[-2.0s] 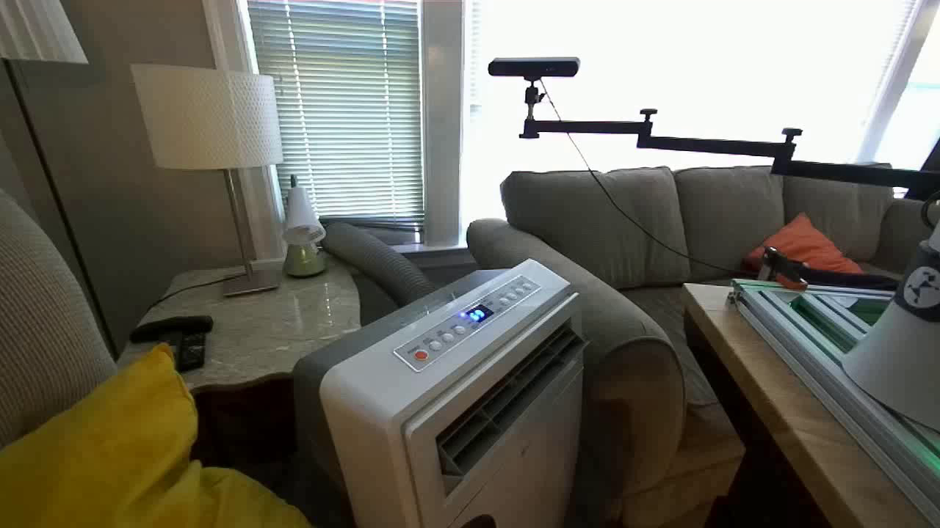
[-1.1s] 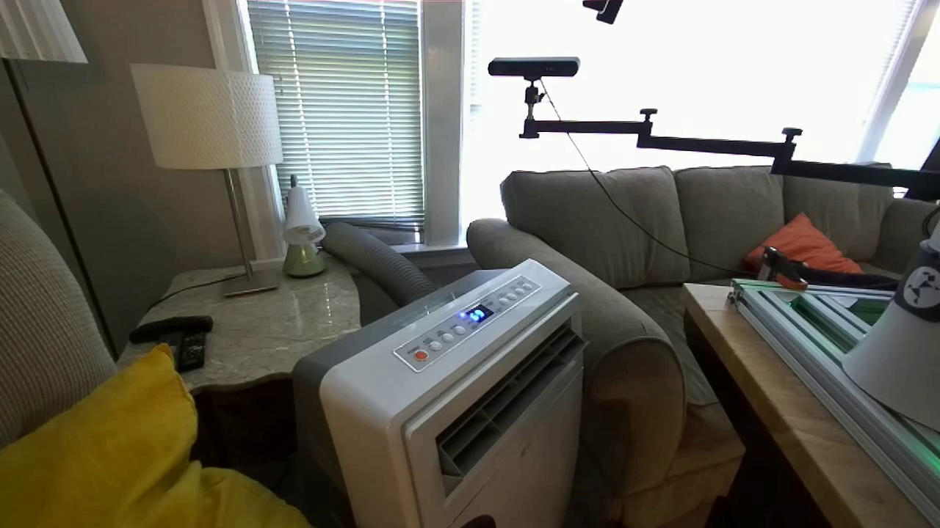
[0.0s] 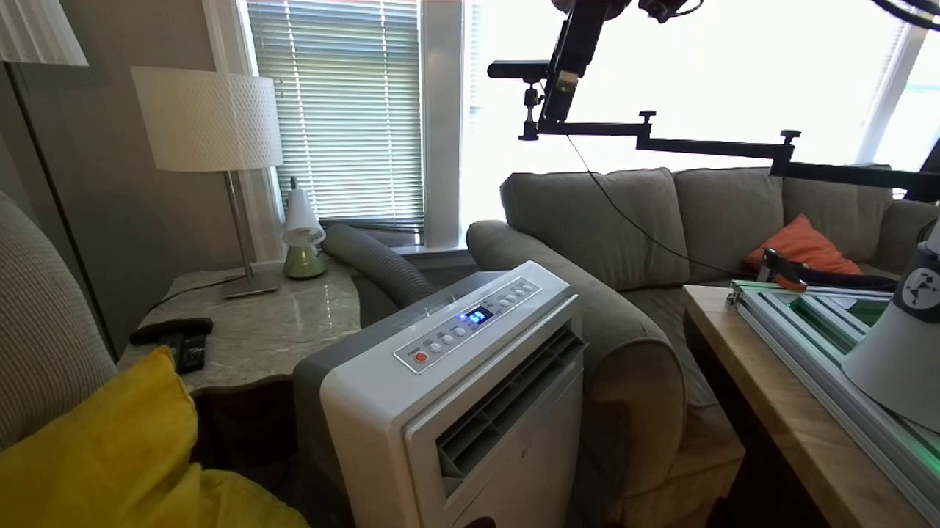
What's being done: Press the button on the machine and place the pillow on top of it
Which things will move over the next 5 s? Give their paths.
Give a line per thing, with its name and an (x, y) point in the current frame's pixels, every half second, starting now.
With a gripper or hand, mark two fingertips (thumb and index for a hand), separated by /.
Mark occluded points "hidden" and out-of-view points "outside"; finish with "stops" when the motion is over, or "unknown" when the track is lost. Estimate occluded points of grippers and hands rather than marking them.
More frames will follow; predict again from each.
gripper: (544, 131)/(552, 123) (536, 171)/(527, 173) (507, 242)/(497, 249) (459, 265)/(458, 265) (454, 272)/(454, 272) (448, 286)/(448, 286) (455, 304)/(455, 305) (460, 320)/(459, 320) (458, 323)/(458, 323) (450, 327)/(450, 327) (446, 334)/(446, 334)

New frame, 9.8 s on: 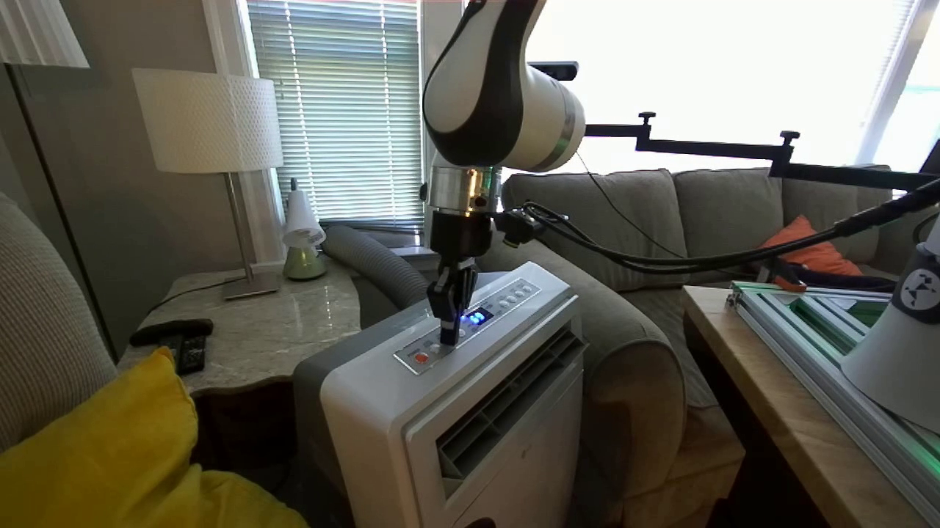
gripper: (448, 342)/(448, 342) (448, 342)/(448, 342) (448, 342)/(448, 342) (448, 342)/(448, 343) (448, 341)/(447, 342) (445, 334)/(445, 334) (452, 330)/(451, 330) (457, 330)/(457, 330) (457, 326)/(457, 326) (459, 276)/(459, 277) (482, 243)/(480, 244)

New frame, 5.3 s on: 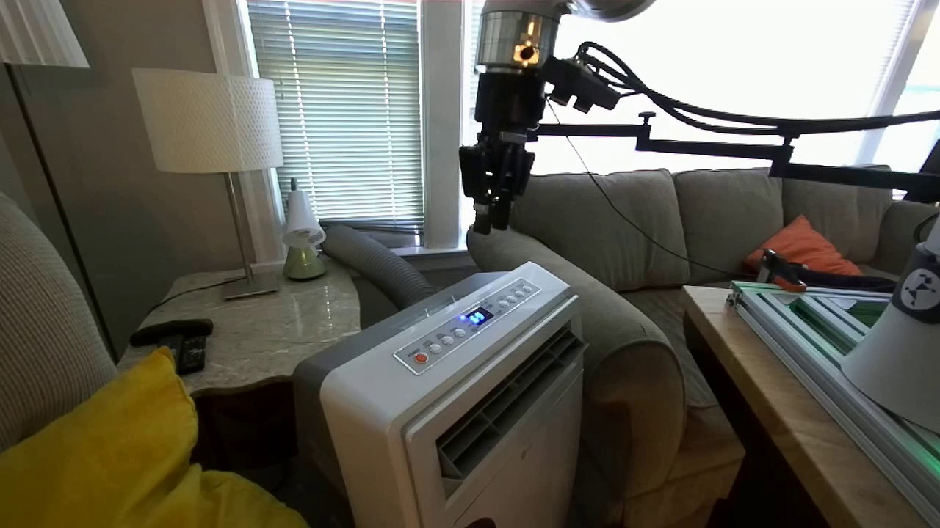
gripper: (497, 228)/(482, 233) (509, 211)/(474, 218) (465, 196)/(431, 203) (396, 215)/(363, 231) (390, 220)/(358, 237) (312, 234)/(269, 248) (263, 293)/(217, 311) (254, 306)/(208, 325) (238, 321)/(194, 343) (208, 345)/(163, 372) (185, 367)/(138, 395)

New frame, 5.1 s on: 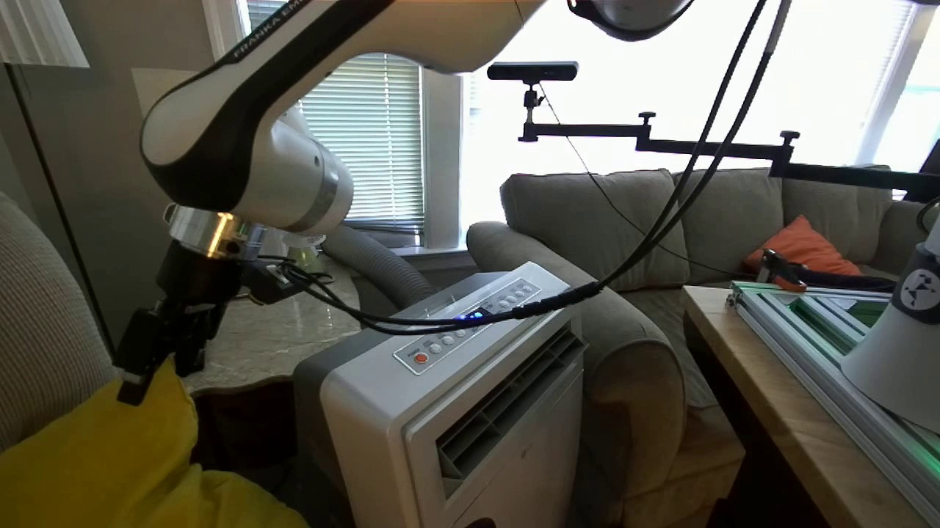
yellow pillow: (117, 484) (117, 490) (106, 480) (94, 469) (82, 406) (92, 307) (133, 211) (144, 167) (198, 149) (237, 134) (272, 118)
gripper: (181, 371)/(135, 397) (152, 394)/(130, 408) (89, 388)/(84, 390) (1, 305)/outside (11, 183)/(5, 184) outside outside outside outside outside outside

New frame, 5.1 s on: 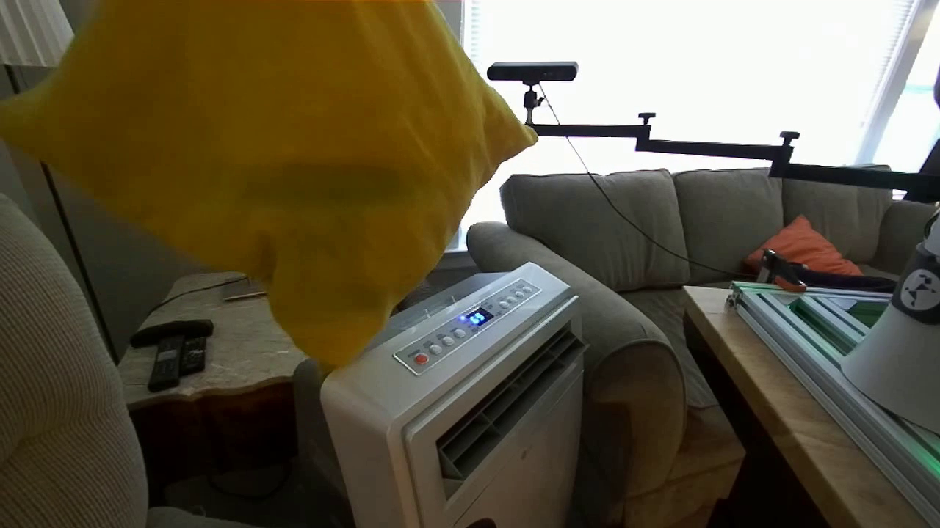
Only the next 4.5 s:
yellow pillow: (282, 114) (339, 104) (397, 94) (413, 125) (431, 166) (449, 198) (456, 218) (457, 236) (456, 251) (451, 250)
human hand: outside outside outside outside (931, 19)/(921, 34) (905, 47)/(890, 63) (889, 81)/(871, 96) (879, 111)/(862, 123) (861, 127)/(845, 136) (846, 137)/(830, 146)
gripper: outside outside outside outside outside outside outside (488, 42)/(486, 42) (479, 84)/(476, 84) (472, 87)/(469, 88)

